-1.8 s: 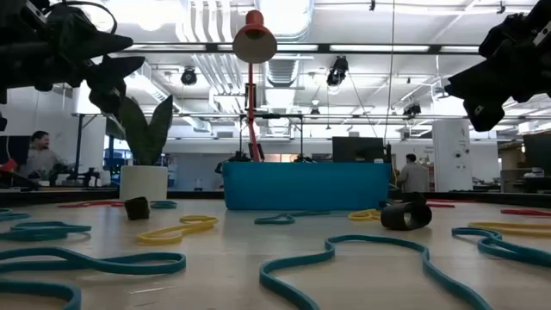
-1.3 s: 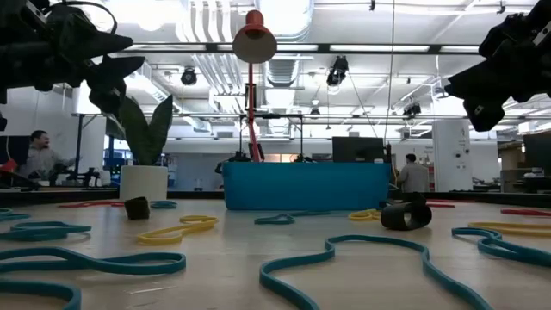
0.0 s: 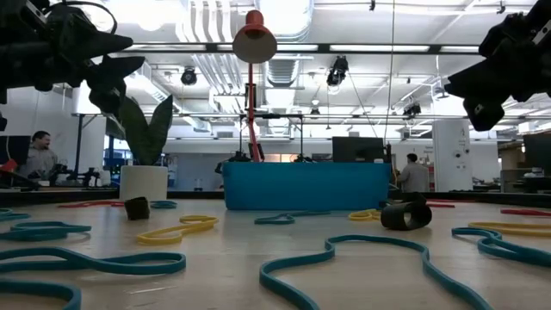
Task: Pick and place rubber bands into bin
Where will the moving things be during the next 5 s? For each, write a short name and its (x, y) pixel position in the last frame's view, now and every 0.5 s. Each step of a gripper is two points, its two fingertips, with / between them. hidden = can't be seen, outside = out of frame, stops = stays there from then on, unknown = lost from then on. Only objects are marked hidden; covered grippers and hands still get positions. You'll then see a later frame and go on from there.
robot's left gripper: (142, 67)/(133, 52) (142, 67)/(133, 53) (143, 54)/(133, 38) outside outside (152, 44)/(149, 27) (157, 58)/(157, 43) (158, 60)/(158, 44) stops
robot's right gripper: (447, 83)/(443, 88) (426, 21)/(424, 29) (395, 21)/(396, 28) (389, 71)/(394, 75) (419, 135)/(436, 136) (416, 175)/(430, 173) (425, 193)/(437, 192) (418, 191)/(429, 190) (416, 201)/(428, 200) stops

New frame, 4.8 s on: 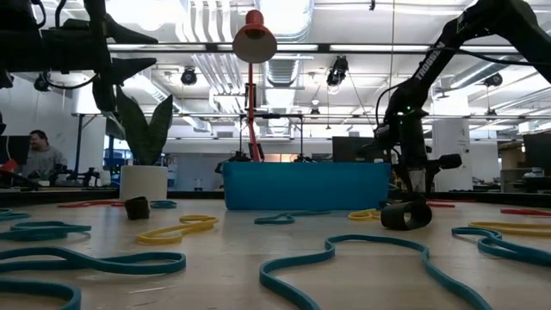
robot's right gripper: (415, 202)/(426, 201) (419, 205)/(424, 204) (420, 207)/(423, 207) (383, 199)/(383, 199) (401, 192)/(405, 192) (406, 193)/(419, 192) (409, 202)/(418, 200) (412, 203)/(415, 203) (410, 207)/(410, 207) (389, 188)/(389, 188) (413, 183)/(415, 183)

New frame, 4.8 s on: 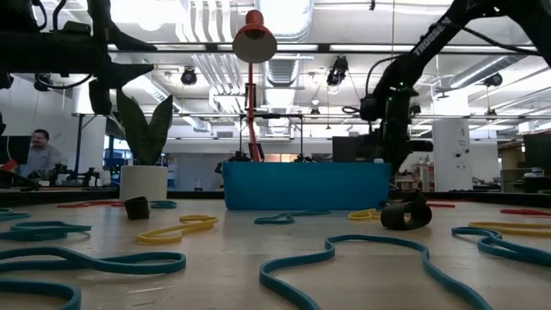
red rubber band: (437, 201) (437, 201) (437, 201) (437, 201) (430, 198) (418, 194) (382, 160) (346, 126) (325, 132) (319, 150) hidden
robot's right gripper: (393, 178)/(393, 178) (414, 190)/(422, 189) (419, 202)/(427, 201) (423, 208)/(425, 208) (416, 202)/(416, 202) (395, 182)/(395, 182) (371, 143)/(371, 143) (339, 89)/(339, 89) (320, 89)/(320, 89) (317, 127)/(323, 131) (400, 148)/(411, 149)

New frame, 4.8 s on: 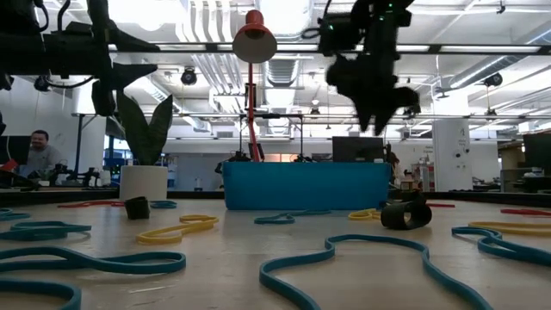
red rubber band: (425, 205) (425, 205) (425, 205) (425, 205) (417, 203) (401, 195) (359, 162) (317, 130) hidden hidden hidden
robot's right gripper: (368, 134)/(379, 137) (423, 186)/(435, 187) (408, 204)/(420, 205) (413, 210)/(420, 210) (415, 211)/(415, 211) (384, 188)/(384, 188) (351, 126)/(351, 126) (307, 73)/(307, 73) (322, 137)/(328, 144) (389, 113)/(391, 116) (441, 151)/(434, 145)

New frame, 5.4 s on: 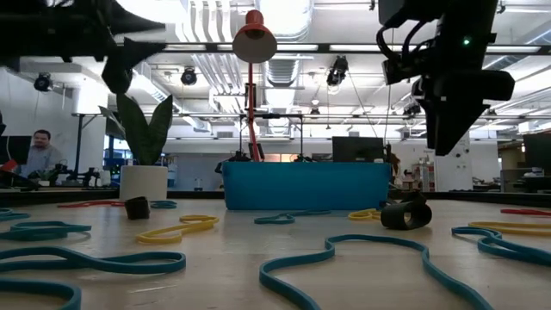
small black band roll: (137, 208) (137, 208) (137, 208) (137, 208) (135, 209) (131, 209) (149, 182) (246, 133) hidden hidden hidden
robot's left gripper: (171, 54)/(169, 40) (165, 66)/(156, 52) (141, 131)/(119, 127) (154, 177)/(130, 179) (150, 181)/(124, 184) (148, 212)/(121, 216) (144, 201)/(144, 201) (263, 112)/(263, 112) (287, 141)/(287, 144) (225, 102)/(224, 99) (183, 89)/(184, 79)
robot's right gripper: (439, 155)/(432, 150) (431, 155)/(425, 151) (428, 125)/(424, 128) (443, 130)/(433, 131) (443, 138)/(430, 135) (441, 138)/(430, 135) (437, 138)/(427, 133) (428, 137)/(424, 131) (433, 139)/(428, 132) (431, 142)/(425, 135) (396, 123)/(402, 122)

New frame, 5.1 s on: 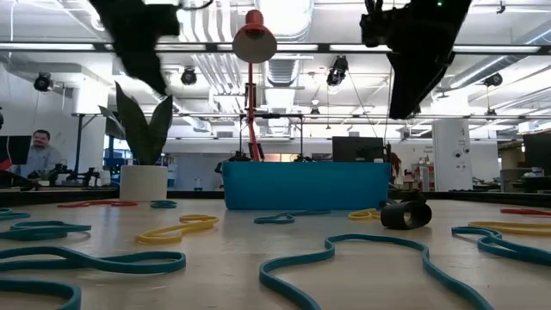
red rubber band: (97, 204) (97, 204) (97, 204) (97, 204) (97, 204) (104, 200) (122, 190) (155, 175) (212, 152) (269, 130) hidden
robot's left gripper: (167, 98)/(166, 89) (106, 153)/(115, 150) (91, 179)/(104, 181) (89, 194)/(99, 198) (87, 201)/(98, 203) (95, 203)/(97, 203) (123, 182)/(123, 182) (173, 102)/(173, 102) (228, 34)/(228, 34) (275, 99)/(275, 99) (260, 114)/(267, 105)
robot's right gripper: (393, 119)/(399, 119) (387, 123)/(396, 121) (376, 128)/(389, 128) (378, 127)/(391, 129) (377, 127)/(390, 129) (374, 126)/(388, 129) (374, 126)/(388, 129) (373, 126)/(387, 128) (380, 124)/(393, 128) (413, 123)/(423, 126) (419, 129)/(427, 131)

